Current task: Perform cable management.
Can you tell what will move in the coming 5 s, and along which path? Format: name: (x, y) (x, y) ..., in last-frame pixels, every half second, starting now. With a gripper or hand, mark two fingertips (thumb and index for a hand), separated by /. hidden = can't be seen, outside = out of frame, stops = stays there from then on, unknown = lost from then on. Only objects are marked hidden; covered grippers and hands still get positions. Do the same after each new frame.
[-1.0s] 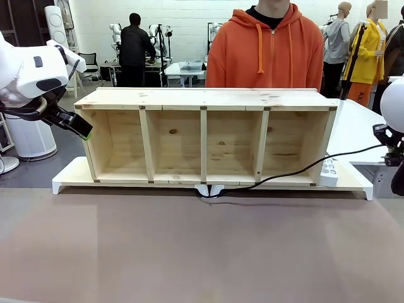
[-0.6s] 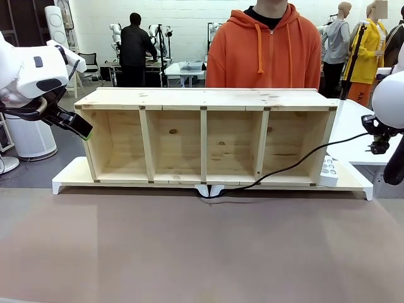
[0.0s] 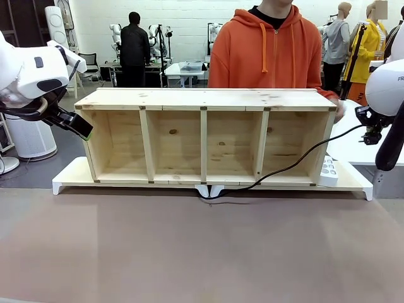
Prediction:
black power cable with plug: (295, 165) (294, 168) (293, 169) (293, 169) (293, 170) (293, 172) (296, 176) (301, 170) (305, 175) (305, 207) (314, 214)
human hand: (333, 114)/(336, 122) (336, 112)/(342, 117) (336, 118)/(344, 121) (336, 133)/(340, 136) (340, 132)/(339, 136) (345, 132)/(338, 138) (351, 140)/(342, 146) (361, 144)/(353, 150) (364, 155)/(375, 158) (400, 168)/(403, 172) (400, 141)/(403, 145)
robot's right gripper: (375, 132)/(369, 132) (369, 130)/(363, 130) (367, 128)/(362, 128) (367, 128)/(362, 128) (368, 129)/(362, 129) (374, 128)/(358, 128) (377, 125)/(355, 125) (381, 125)/(352, 125) stops

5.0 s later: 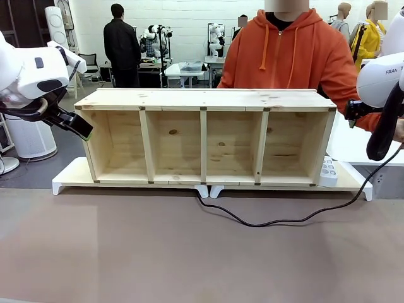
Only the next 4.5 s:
human hand: (400, 141)/(403, 145) (375, 149)/(381, 153) (350, 156)/(358, 161) (330, 163)/(339, 167) (329, 163)/(337, 164) (327, 161)/(333, 161) (325, 161)/(329, 164) (325, 162)/(331, 164) (326, 161)/(332, 163) outside

